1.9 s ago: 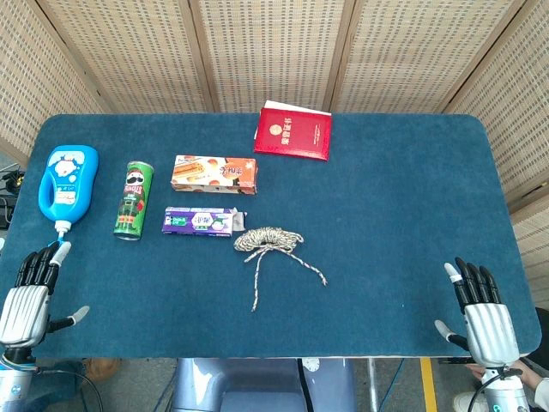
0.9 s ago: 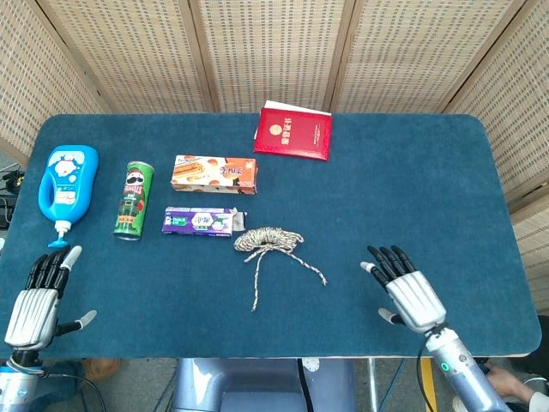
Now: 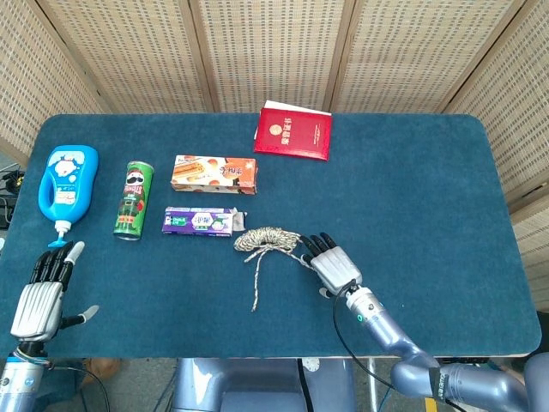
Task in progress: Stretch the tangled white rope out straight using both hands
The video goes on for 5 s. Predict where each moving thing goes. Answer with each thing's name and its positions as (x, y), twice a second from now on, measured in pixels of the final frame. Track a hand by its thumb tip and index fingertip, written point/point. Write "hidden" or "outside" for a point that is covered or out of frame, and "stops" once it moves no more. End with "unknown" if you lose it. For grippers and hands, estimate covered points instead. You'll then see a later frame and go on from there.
left robot hand: (97, 307)/(81, 243) (99, 309)/(84, 245) (99, 309)/(84, 245) (99, 309)/(84, 245) (99, 309)/(84, 245) (100, 310)/(87, 246) (100, 310)/(87, 246) (101, 310)/(89, 247) (120, 304)/(118, 241) (173, 286)/(199, 233) (232, 295)/(250, 277)
right robot hand: (321, 290)/(304, 259) (324, 282)/(312, 256) (322, 282)/(312, 256) (317, 281)/(308, 255) (319, 279)/(312, 256) (323, 271)/(318, 258) (324, 269)/(321, 260) stops

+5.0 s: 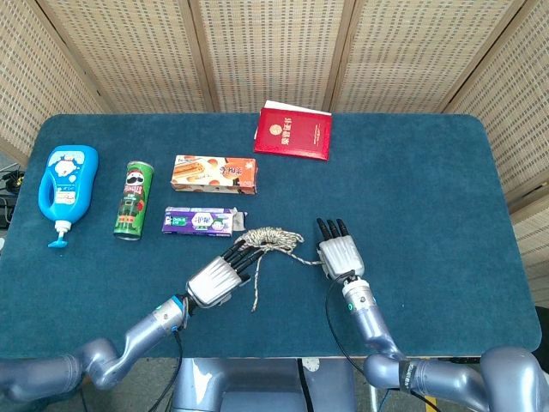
coiled white rope: (271, 245) (271, 245) (271, 245) (271, 245) (271, 245) (271, 244) (270, 243) (265, 241) (258, 242) stops
left robot hand: (232, 295)/(250, 277) (254, 307)/(271, 289) (263, 303)/(275, 294) (268, 300)/(276, 296) (269, 299)/(274, 295) (267, 297)/(273, 293) (248, 283)/(253, 279) (184, 252)/(189, 246) (143, 238)/(146, 232) (136, 237)/(139, 231) (120, 257)/(125, 196)
right robot hand: (323, 265)/(321, 259) (322, 265)/(319, 259) (322, 265)/(320, 259) (323, 265)/(320, 259) (323, 266)/(320, 260) (323, 266)/(320, 260) (326, 261)/(323, 255) (348, 246)/(346, 240) (379, 242)/(378, 236) (390, 243)/(389, 238) (381, 249)/(380, 197)

